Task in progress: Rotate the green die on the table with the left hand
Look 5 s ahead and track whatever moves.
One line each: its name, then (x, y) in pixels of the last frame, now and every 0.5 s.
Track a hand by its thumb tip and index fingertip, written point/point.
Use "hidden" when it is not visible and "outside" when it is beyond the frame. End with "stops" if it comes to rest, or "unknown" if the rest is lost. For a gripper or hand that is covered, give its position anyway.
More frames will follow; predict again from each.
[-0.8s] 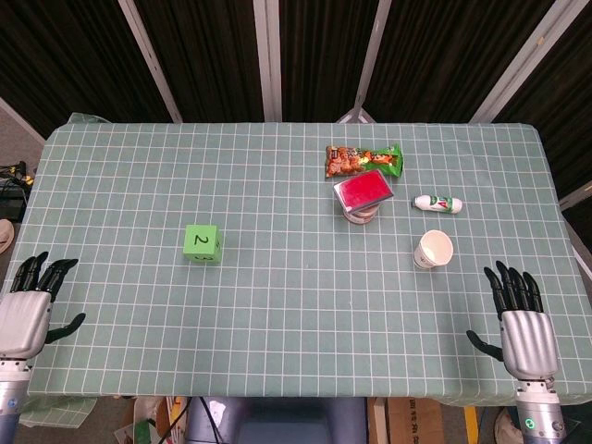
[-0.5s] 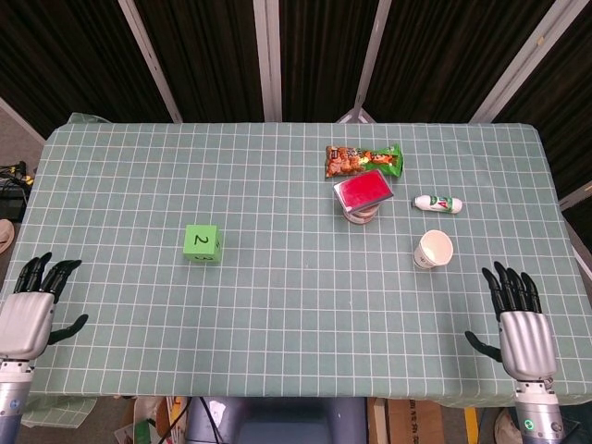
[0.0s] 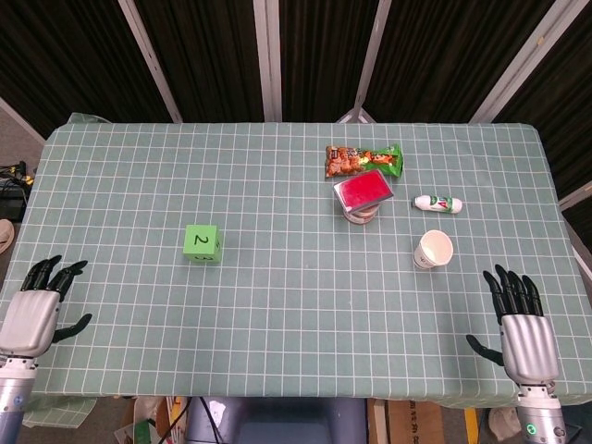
green die: (204, 243) (204, 243) (204, 243) (204, 243) (204, 244) (208, 246) (215, 248) (220, 249) (226, 248) (229, 245) (231, 241)
left hand: (91, 315)/(87, 263) (96, 280)/(104, 244) (110, 259)/(124, 235) (141, 263)/(155, 244) (168, 268)/(181, 250) (178, 271)/(191, 254) (188, 277)/(202, 259) (199, 281)/(213, 264) (215, 283)/(228, 264) (228, 278)/(243, 259) (234, 270)/(249, 251)
right hand: (467, 336)/(485, 272) (468, 336)/(485, 272) (470, 335)/(487, 272) (474, 334)/(493, 270) (478, 333)/(499, 269) (480, 332)/(503, 268) (484, 332)/(508, 268) stops

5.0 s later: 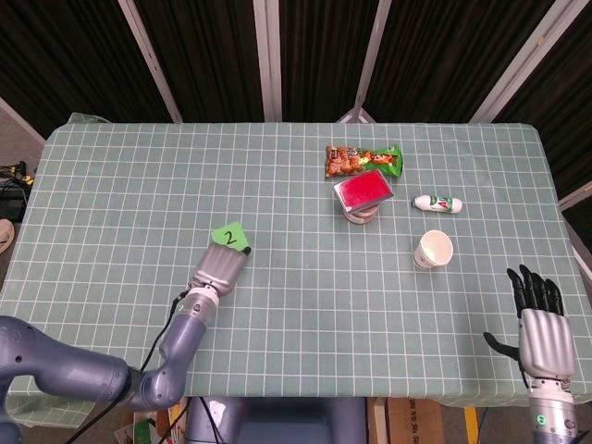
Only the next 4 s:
green die: (231, 241) (229, 234) (224, 230) (213, 228) (208, 227) stops
left hand: (234, 270)/(249, 251) (232, 258)/(245, 239) (233, 250)/(245, 231) (224, 242)/(234, 224) (220, 238)/(227, 219) (227, 234)/(236, 214) (204, 240)/(214, 208) (123, 281)/(127, 233) (73, 319)/(69, 272)
right hand: (485, 334)/(509, 269) (483, 334)/(506, 270) (482, 333)/(504, 269) (481, 334)/(502, 270) (481, 335)/(502, 271) (481, 335)/(501, 271) (478, 335)/(497, 271) (474, 334)/(492, 269) (473, 333)/(489, 268)

